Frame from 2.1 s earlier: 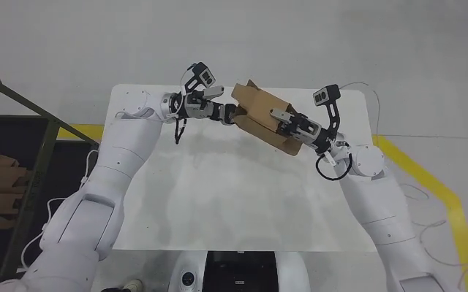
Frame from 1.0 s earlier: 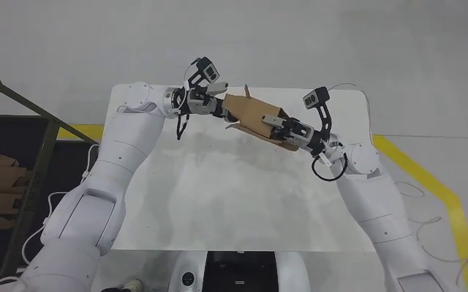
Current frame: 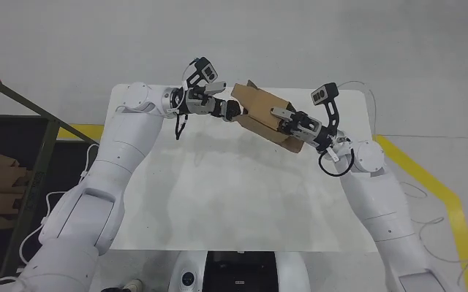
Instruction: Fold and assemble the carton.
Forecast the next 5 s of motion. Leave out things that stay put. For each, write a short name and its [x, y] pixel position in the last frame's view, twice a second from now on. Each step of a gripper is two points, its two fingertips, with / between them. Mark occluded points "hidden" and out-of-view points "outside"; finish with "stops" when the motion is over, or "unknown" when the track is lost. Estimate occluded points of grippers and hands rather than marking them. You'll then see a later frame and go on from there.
brown cardboard carton: [267, 117] [262, 120] [269, 112] [276, 105] [270, 113] [261, 124] [263, 125] [260, 128] [257, 131] [257, 128] [259, 126]
robot's left gripper: [240, 112]/[224, 84] [242, 113]/[226, 85] [245, 115]/[230, 88] [240, 113]/[223, 86] [243, 115]/[224, 88] [243, 116]/[227, 89] [243, 116]/[228, 89] [228, 96]/[207, 68] [237, 108]/[220, 79] [243, 113]/[228, 84] [239, 109]/[224, 82]
robot's right gripper: [271, 109]/[271, 110] [265, 117]/[265, 117] [265, 116]/[265, 116] [281, 98]/[281, 99] [275, 105]/[274, 105] [262, 121]/[262, 121] [264, 119]/[264, 120] [259, 132]/[259, 132] [259, 126]/[259, 126] [260, 120]/[260, 120] [263, 118]/[263, 118]

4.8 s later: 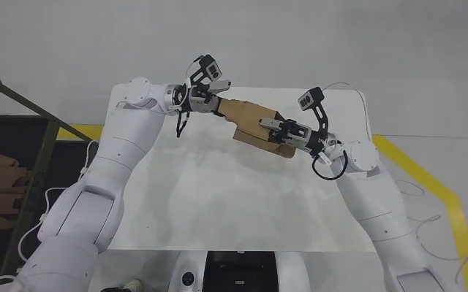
brown cardboard carton: [257, 126] [262, 125] [267, 123] [269, 123] [270, 124] stops
robot's left gripper: [243, 113]/[229, 83] [235, 110]/[230, 89] [232, 113]/[239, 98] [235, 120]/[245, 105] [240, 126]/[251, 113] [241, 124]/[252, 111] [240, 123]/[250, 110] [240, 123]/[250, 110] [241, 125]/[253, 112] stops
robot's right gripper: [259, 121]/[259, 121] [268, 113]/[268, 113] stops

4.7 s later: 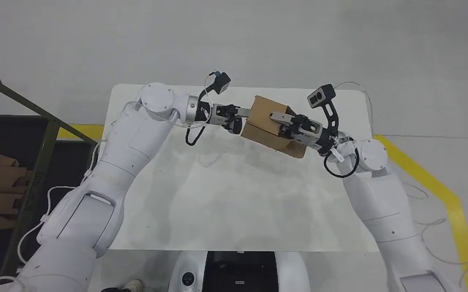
brown cardboard carton: [271, 125] [274, 123] [278, 122] [281, 117] [282, 113] [278, 118] [272, 124] [271, 124] stops
robot's left gripper: [242, 126]/[256, 114] [238, 121]/[250, 106] [230, 105]/[237, 108] [225, 91]/[236, 119] [226, 89]/[236, 118] [234, 98]/[240, 137] [251, 107]/[256, 146] [252, 110]/[256, 151] [254, 115]/[256, 151] [255, 121]/[256, 144] [254, 119]/[255, 141]
robot's right gripper: [270, 115]/[270, 115] [273, 113]/[272, 113] [276, 109]/[276, 110] [278, 100]/[278, 101] [279, 97]/[279, 97] [275, 105]/[275, 105] [269, 112]/[269, 112] [265, 113]/[265, 114] [264, 115]/[263, 116] [263, 117]/[263, 117] [284, 99]/[265, 123]

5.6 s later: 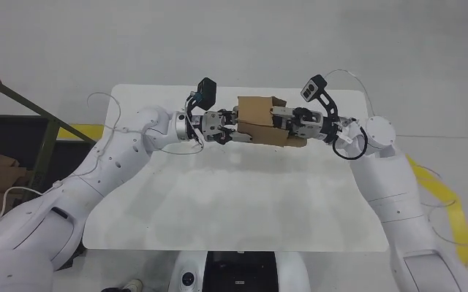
brown cardboard carton: [266, 121] [267, 120] [268, 118] [268, 116] [269, 115] [273, 119] [273, 118] [257, 104] [255, 101] [258, 105] [261, 107]
robot's left gripper: [251, 115]/[252, 137] [250, 112]/[251, 135] [250, 112]/[251, 134] [250, 108]/[251, 130] [253, 105]/[254, 128] [257, 109]/[257, 132] [257, 108]/[258, 132] [240, 97]/[243, 119] [238, 94]/[241, 116] [246, 102]/[248, 124] [246, 103]/[249, 125]
robot's right gripper: [272, 110]/[266, 120] [272, 107]/[272, 107] [281, 105]/[278, 107] [296, 96]/[285, 105] [274, 108]/[274, 108] [263, 115]/[263, 115] [269, 111]/[269, 111] [302, 99]/[302, 100] [278, 119]/[278, 119] [269, 115]/[269, 115] [284, 105]/[284, 105]

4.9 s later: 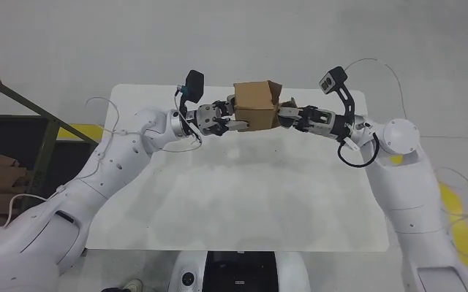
brown cardboard carton: [260, 106] [265, 112] [264, 111] [262, 110] [261, 113] [260, 117] [261, 120] [263, 123] stops
robot's left gripper: [247, 103]/[249, 125] [249, 108]/[251, 130] [247, 106]/[249, 128] [246, 104]/[248, 126] [245, 106]/[247, 128] [247, 111]/[249, 133] [248, 114]/[250, 136] [250, 116]/[252, 139] [254, 119]/[256, 142] [257, 121]/[258, 144] [255, 118]/[257, 140]
robot's right gripper: [277, 111]/[277, 111] [288, 85]/[288, 85] [275, 99]/[275, 99] [318, 84]/[318, 84] [289, 114]/[289, 115] [280, 117]/[280, 117] [283, 115]/[283, 120] [286, 115]/[285, 119] [284, 116]/[284, 118] [282, 116]/[282, 117] [282, 112]/[280, 119]

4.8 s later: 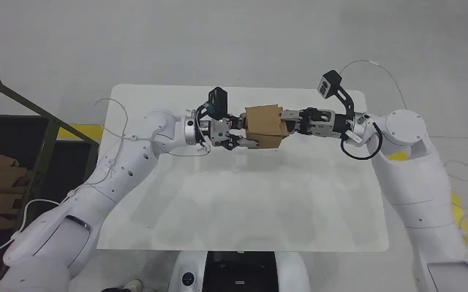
brown cardboard carton: [265, 126] [264, 125] [262, 124] [261, 123] [263, 122] [260, 121] [250, 130] [241, 139] stops
robot's left gripper: [257, 121]/[258, 143] [254, 117]/[256, 139] [255, 120]/[257, 142] [254, 119]/[257, 140] [256, 118]/[259, 139] [255, 118]/[258, 138] [238, 126]/[244, 143] [229, 127]/[239, 155] [224, 113]/[235, 137] [179, 78]/[197, 92] [147, 71]/[168, 76]
robot's right gripper: [280, 115]/[279, 119] [282, 114]/[281, 120] [279, 119]/[279, 119] [283, 111]/[281, 117] [282, 117]/[282, 118] [281, 113]/[281, 114] [289, 115]/[288, 117] [284, 120]/[283, 122] [288, 107]/[288, 108] [314, 89]/[314, 93] [350, 84]/[360, 93]

